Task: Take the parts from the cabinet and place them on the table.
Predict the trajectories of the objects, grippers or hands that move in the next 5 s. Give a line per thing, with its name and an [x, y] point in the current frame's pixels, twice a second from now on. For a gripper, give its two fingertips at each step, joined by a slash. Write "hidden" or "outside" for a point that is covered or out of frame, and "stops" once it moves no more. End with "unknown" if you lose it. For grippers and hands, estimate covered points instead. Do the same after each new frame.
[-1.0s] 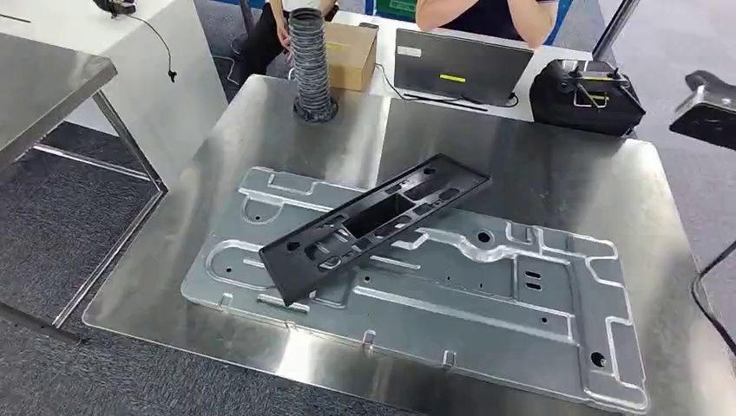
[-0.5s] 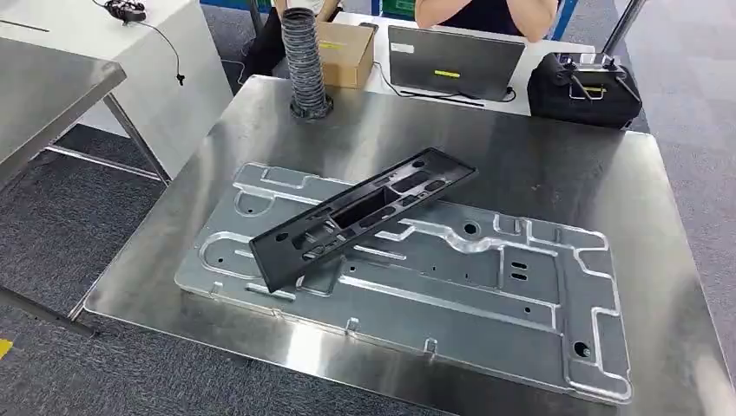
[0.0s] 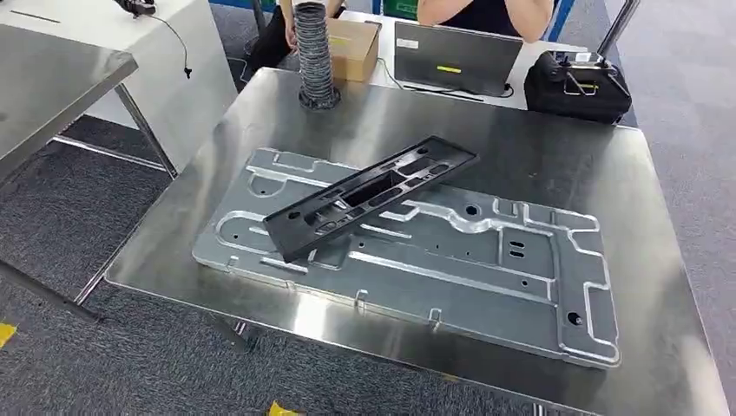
right black gripper: outside outside [693, 375]/[725, 372] [643, 392]/[669, 390] [591, 410]/[613, 408] outside outside outside outside outside outside

